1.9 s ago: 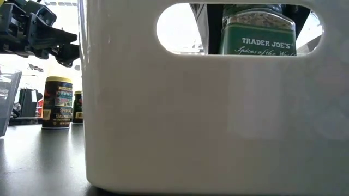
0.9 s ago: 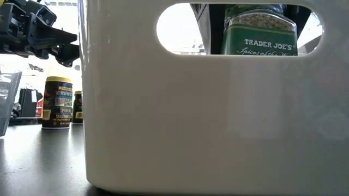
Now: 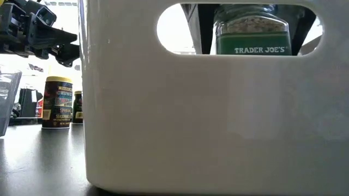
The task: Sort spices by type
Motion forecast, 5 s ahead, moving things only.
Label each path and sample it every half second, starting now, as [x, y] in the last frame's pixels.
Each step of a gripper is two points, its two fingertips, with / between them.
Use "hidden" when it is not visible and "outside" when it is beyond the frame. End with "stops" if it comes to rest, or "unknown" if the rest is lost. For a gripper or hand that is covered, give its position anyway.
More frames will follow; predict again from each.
left gripper: [87, 51]/[77, 38] [87, 51]/[77, 38] [87, 51]/[77, 38] [87, 51]/[77, 38] [89, 46]/[85, 34] [91, 39]/[96, 29] [93, 33]/[106, 24] [92, 46]/[113, 41] [86, 54]/[110, 50] [78, 58]/[105, 56] [71, 62]/[99, 62]
right gripper: [205, 66]/[289, 65] [194, 27]/[289, 40] outside outside outside outside outside outside outside outside outside

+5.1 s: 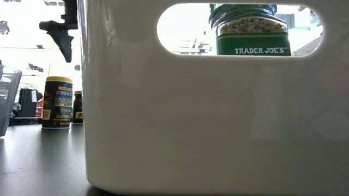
black seasoning can with yellow lid: [57, 103] [57, 103] [57, 103] [57, 102] [63, 90] [63, 35] hidden hidden hidden hidden hidden
left gripper: [69, 63]/[98, 63] [55, 88]/[84, 92] [45, 100]/[75, 102] [47, 100]/[67, 102] [56, 90]/[72, 91] [55, 37]/[68, 33] outside outside outside outside outside
right gripper: outside outside outside outside outside [305, 40]/[319, 45] [291, 37]/[308, 44] [282, 38]/[295, 50] stops

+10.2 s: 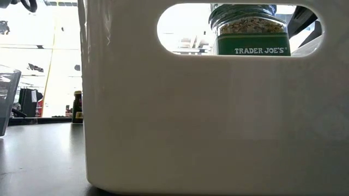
left gripper: outside outside outside [5, 41]/[28, 46] [85, 47]/[111, 41] [94, 56]/[121, 52] [97, 60]/[123, 57] outside outside outside outside
right gripper: [282, 41]/[296, 50] [282, 41]/[296, 50] [282, 41]/[296, 50] [282, 42]/[294, 51] [280, 49]/[291, 56] [282, 56]/[293, 61] [285, 62]/[297, 66] [286, 65]/[300, 69] [285, 68]/[299, 71] [283, 70]/[297, 72] [282, 70]/[296, 72]

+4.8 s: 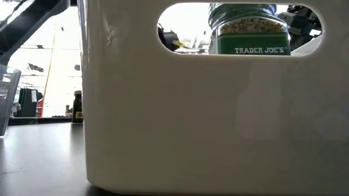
dark seasoning can with metal base: hidden hidden hidden hidden hidden [48, 13] [10, 10] hidden hidden hidden hidden
right gripper: [282, 70]/[297, 72] [282, 70]/[296, 72] [281, 70]/[295, 72] [280, 70]/[294, 72] [275, 64]/[288, 68] [271, 58]/[283, 63] [268, 54]/[281, 60] [267, 53]/[280, 59] stops

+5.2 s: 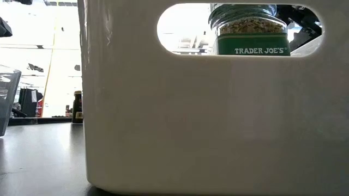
left gripper: outside outside outside outside [31, 11]/[46, 16] [51, 22]/[67, 29] [82, 45]/[95, 43] [94, 56]/[104, 47] [96, 57]/[106, 49] stops
right gripper: [266, 51]/[279, 58] [266, 51]/[279, 58] [266, 51]/[279, 58] [266, 51]/[279, 58] [265, 51]/[279, 58] [262, 51]/[275, 58] [251, 52]/[265, 59] outside outside outside outside

